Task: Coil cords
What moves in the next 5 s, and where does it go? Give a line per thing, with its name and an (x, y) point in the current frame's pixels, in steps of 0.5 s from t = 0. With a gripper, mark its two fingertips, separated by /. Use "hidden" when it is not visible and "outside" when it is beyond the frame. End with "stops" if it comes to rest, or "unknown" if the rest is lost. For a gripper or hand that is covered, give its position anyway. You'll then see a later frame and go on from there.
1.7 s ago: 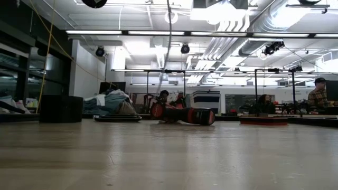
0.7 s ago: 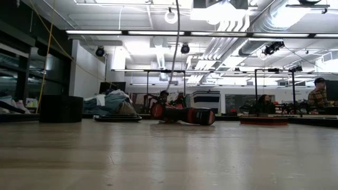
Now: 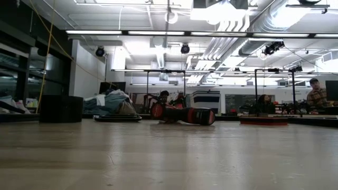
grey cord: (167, 27) (124, 24) (99, 21) (100, 19) (106, 19) (117, 25) (125, 31) (130, 34) (133, 34) (131, 34) (127, 40)

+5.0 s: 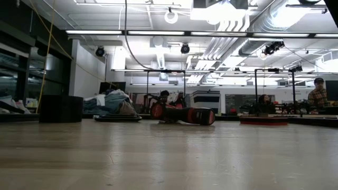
grey cord: (127, 40) (132, 37) (131, 36) (137, 33) (132, 33) (134, 31) (136, 30) (127, 16) (129, 11) (136, 14) hidden

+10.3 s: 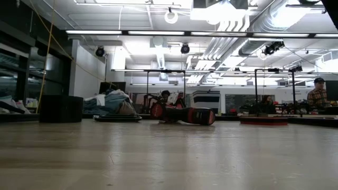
grey cord: hidden hidden hidden (97, 48) (98, 44) (105, 44) (105, 45) (104, 45) (100, 35) (117, 22) (140, 15)
robot's right gripper: outside outside outside (92, 6)/(100, 16) (91, 14)/(99, 22) (93, 18)/(98, 23) (99, 26)/(103, 29) (99, 24)/(102, 27) (100, 21)/(100, 21) outside outside

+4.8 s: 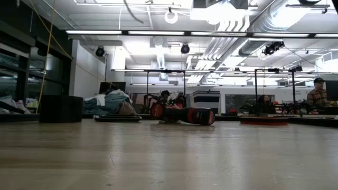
grey cord: (131, 14) (153, 16) (171, 13) (177, 15) hidden hidden (107, 7) hidden (128, 9) (130, 8) (133, 7)

